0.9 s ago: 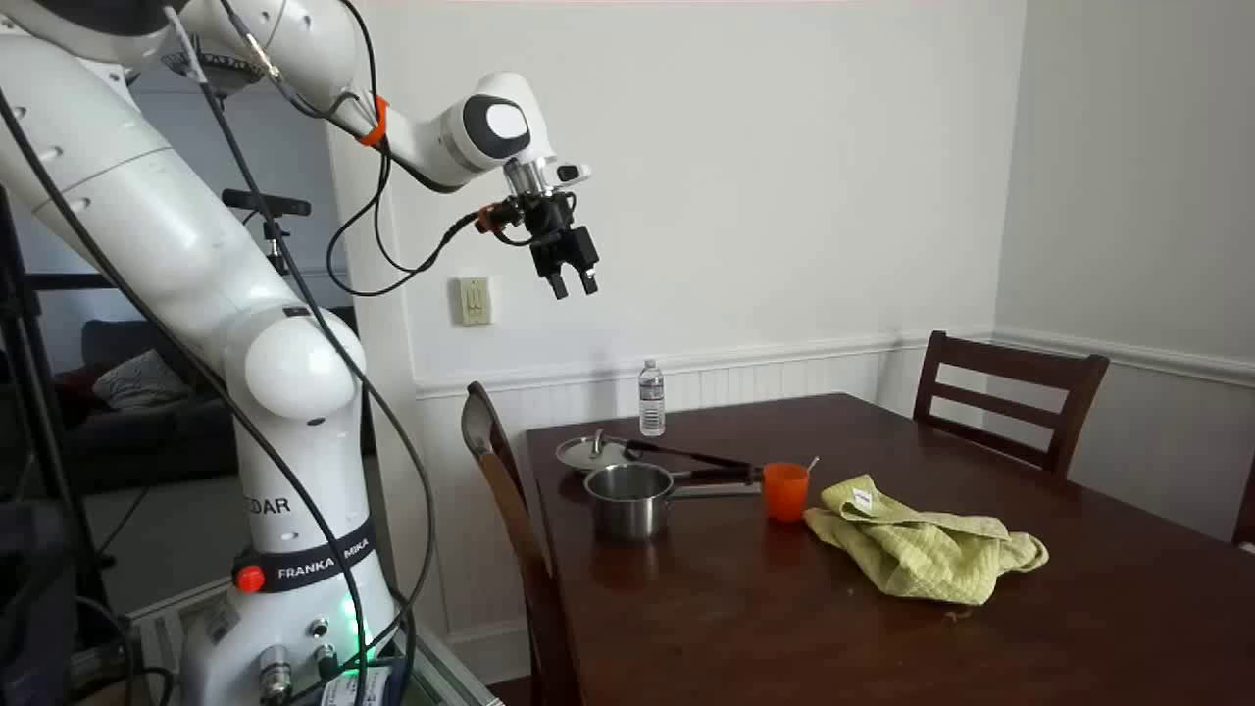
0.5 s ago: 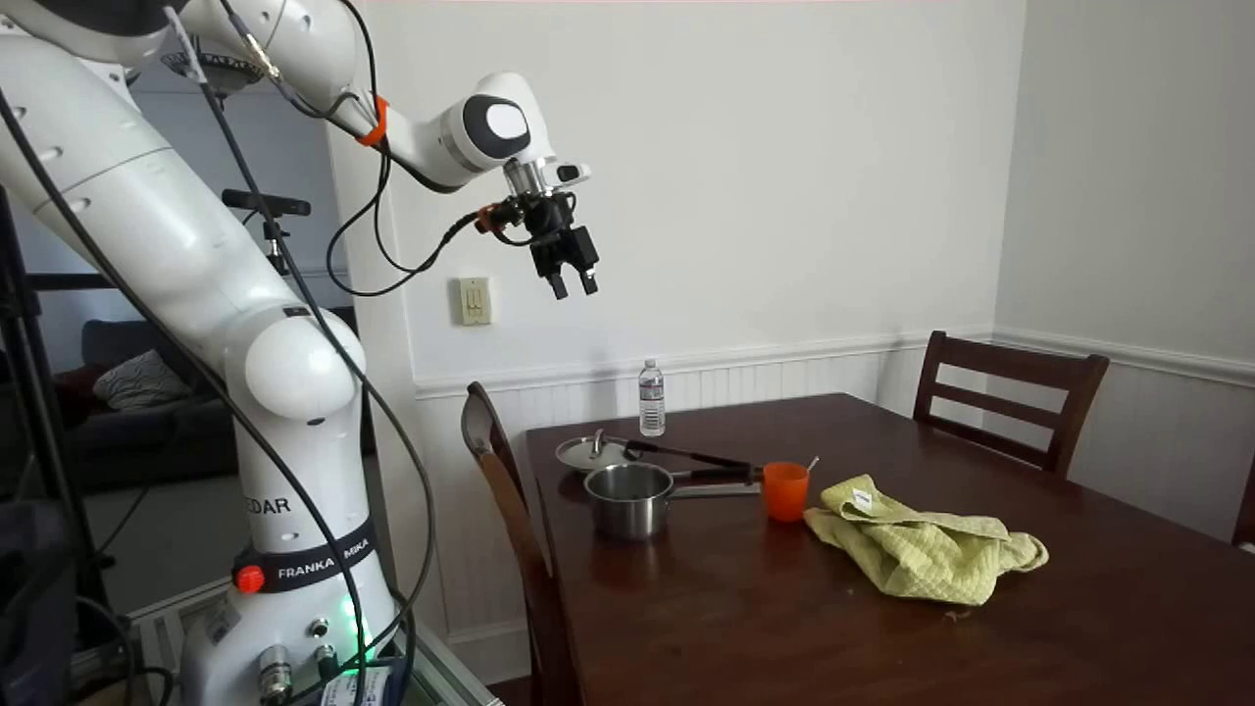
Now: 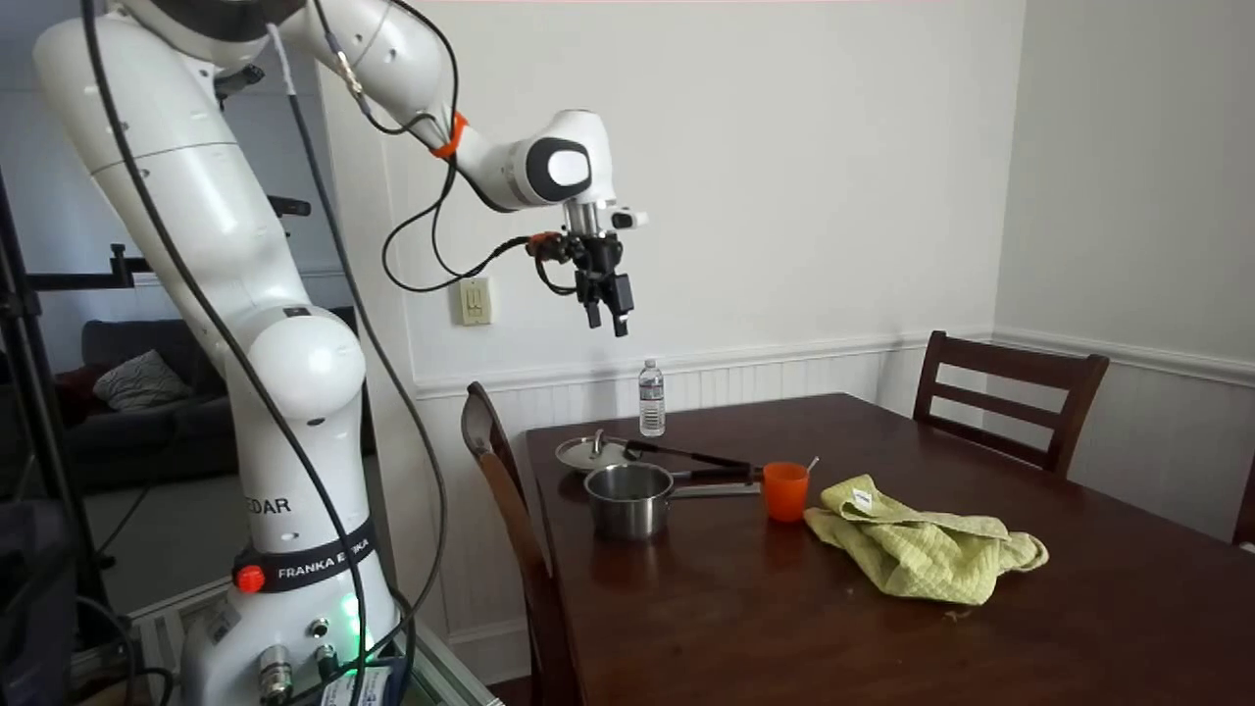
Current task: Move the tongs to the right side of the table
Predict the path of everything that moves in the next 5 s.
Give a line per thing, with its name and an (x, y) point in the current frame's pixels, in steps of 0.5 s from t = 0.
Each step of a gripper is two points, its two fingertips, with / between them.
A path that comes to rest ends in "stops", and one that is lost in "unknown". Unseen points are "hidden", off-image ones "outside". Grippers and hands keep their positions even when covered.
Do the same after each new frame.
gripper: (622, 335)/(598, 327) (648, 375)/(632, 356) (645, 375)/(633, 355) (679, 419)/(676, 399) (710, 445)/(709, 430) (709, 467)/(707, 449) (715, 468)/(713, 445) (712, 470)/(708, 448) (711, 471)/(707, 448) (705, 477)/(701, 454) (701, 478)/(699, 467)

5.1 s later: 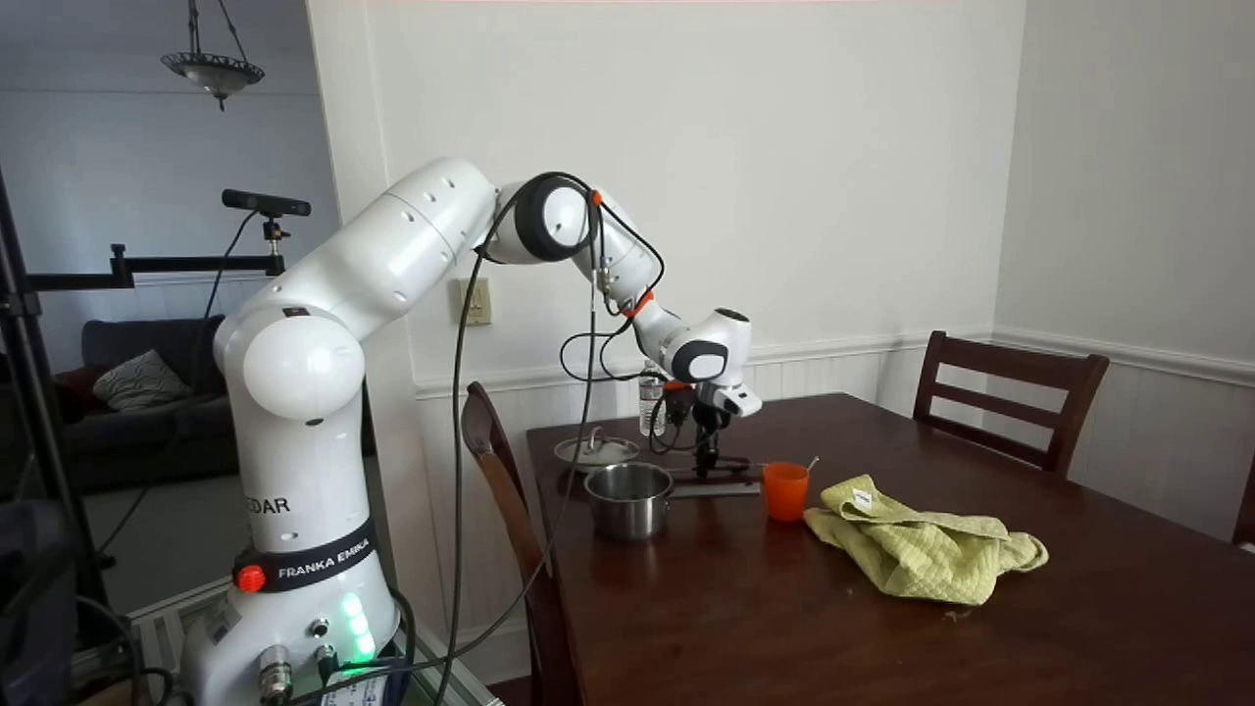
black tongs: (696, 463) (720, 445) (753, 422) (795, 420) (802, 423) (831, 424) (902, 492) (885, 544) (872, 576) (859, 604) (845, 631)
gripper: (701, 477)/(700, 469) (720, 460)/(719, 458) (761, 435)/(761, 433) (802, 434)/(803, 432) (804, 441)/(806, 439) (824, 438)/(826, 436) (896, 501)/(901, 499) (886, 560)/(892, 558) (855, 583)/(860, 581) (834, 644)/(838, 642) (840, 673)/(850, 664)

